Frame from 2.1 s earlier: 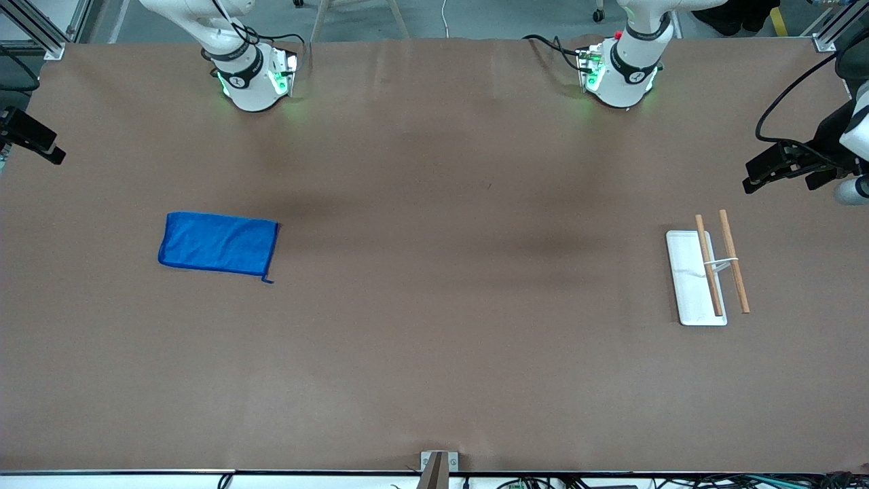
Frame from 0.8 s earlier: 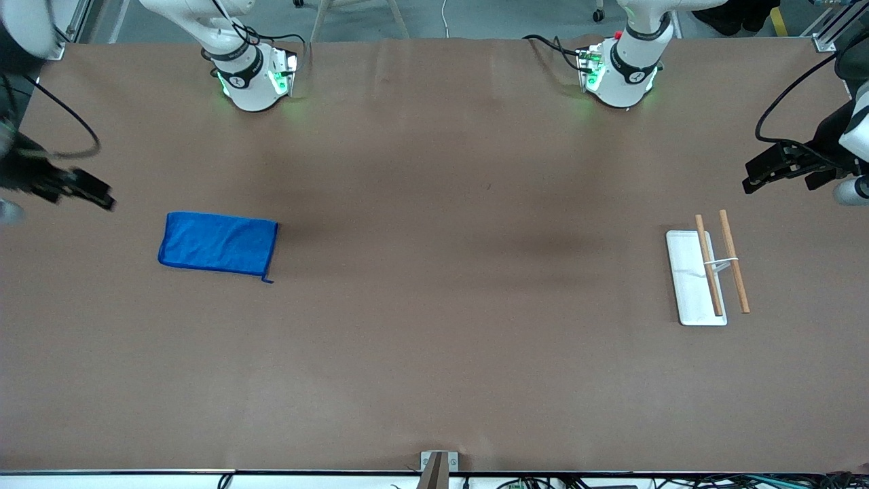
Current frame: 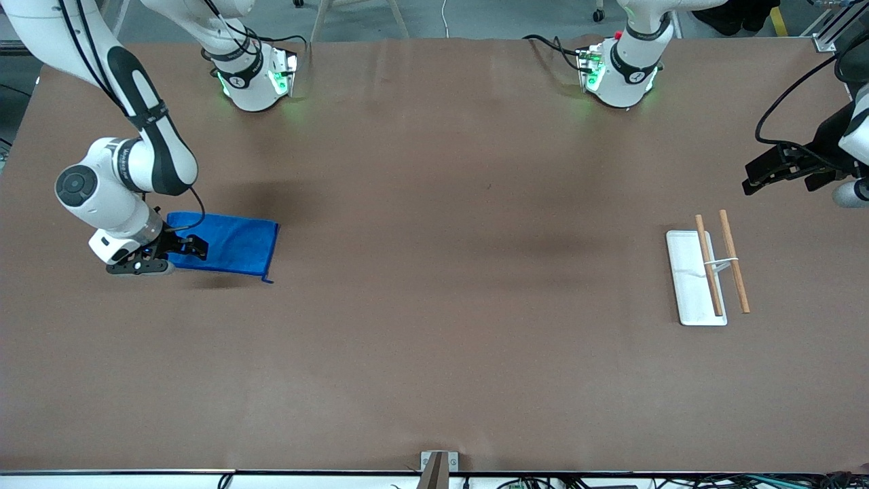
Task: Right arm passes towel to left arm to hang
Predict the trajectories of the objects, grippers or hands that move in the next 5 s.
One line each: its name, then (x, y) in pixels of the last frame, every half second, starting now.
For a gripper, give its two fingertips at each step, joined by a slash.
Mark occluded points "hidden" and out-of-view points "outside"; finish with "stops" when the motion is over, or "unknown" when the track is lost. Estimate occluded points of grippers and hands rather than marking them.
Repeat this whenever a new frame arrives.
blue towel: (219, 243) (219, 243) (221, 244) (220, 246) (246, 243) (336, 224) (433, 194) (510, 171) (542, 152) (550, 142) (553, 139)
robot's left gripper: (748, 189)/(805, 186) (748, 190)/(805, 186) (748, 190)/(805, 186) (748, 190)/(805, 186) (747, 191)/(803, 188) (747, 195)/(803, 191) (722, 193)/(771, 193) (685, 191)/(718, 202) (625, 175)/(638, 196) (601, 165)/(594, 187) (589, 164)/(573, 186)
robot's right gripper: (165, 258)/(201, 257) (177, 252)/(211, 250) (188, 251)/(207, 250) (196, 249)/(198, 249) (208, 241)/(209, 240) (319, 219)/(320, 219) (431, 185)/(433, 184) (512, 162)/(513, 161) (545, 139)/(547, 138) (556, 133)/(557, 132) (557, 131)/(559, 130)

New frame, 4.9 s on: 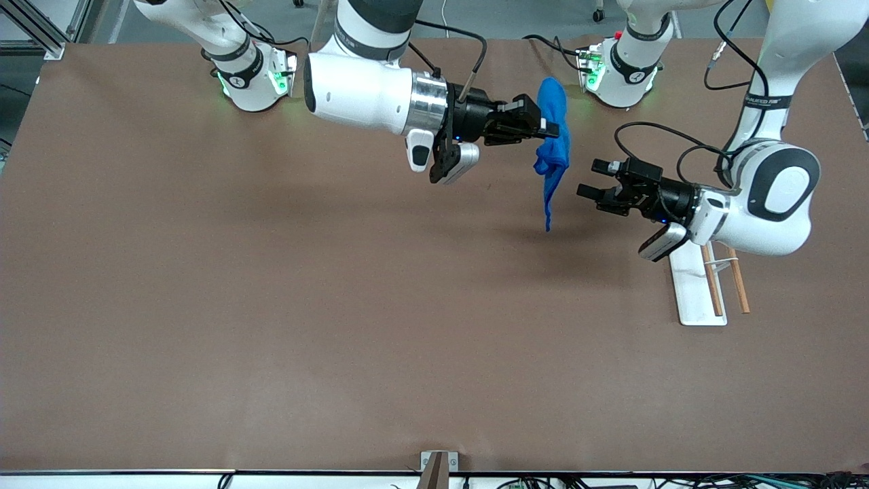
blue towel: (553, 140) (554, 137) (555, 136) (556, 139) (557, 171) (558, 203) (551, 214) (597, 228) (655, 244) (714, 259) (733, 263)
robot's left gripper: (594, 165)/(579, 187) (574, 163)/(558, 184) (556, 168)/(547, 181) (556, 177)/(555, 178) (564, 181)/(563, 182) (564, 182)/(564, 182) (573, 185)/(573, 186) (610, 194)/(610, 194) (685, 216)/(686, 217) (762, 238)/(763, 238) (791, 246)/(792, 246)
robot's right gripper: (556, 133)/(558, 132) (559, 129)/(560, 128) (561, 128)/(562, 127) (562, 126)/(563, 125) (538, 147)/(551, 140) (407, 204)/(441, 194) (286, 241)/(323, 242) (168, 245)/(211, 255) (54, 203)/(104, 214) outside/(28, 171) outside/(39, 175)

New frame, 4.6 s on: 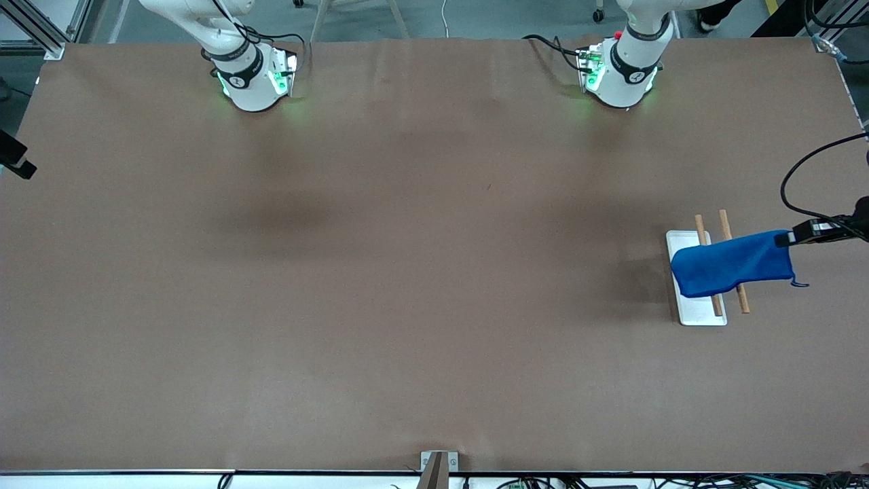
blue towel: (730, 264) (733, 263) (736, 262) (722, 262) (707, 262) stops
robot's left gripper: (777, 242)/(777, 242) (791, 249)/(792, 249) (800, 250)/(801, 249) (799, 253)/(803, 251) (816, 260)/(839, 251) (799, 262)/(843, 263) (781, 213)/(835, 221) (764, 177)/(824, 184) (743, 165)/(802, 168) (748, 166)/(806, 167) (737, 168)/(795, 170)
robot's right gripper: outside/(30, 173) outside/(40, 175) outside/(41, 175) outside/(41, 175) outside/(41, 174) outside/(42, 174) outside/(43, 174) stops

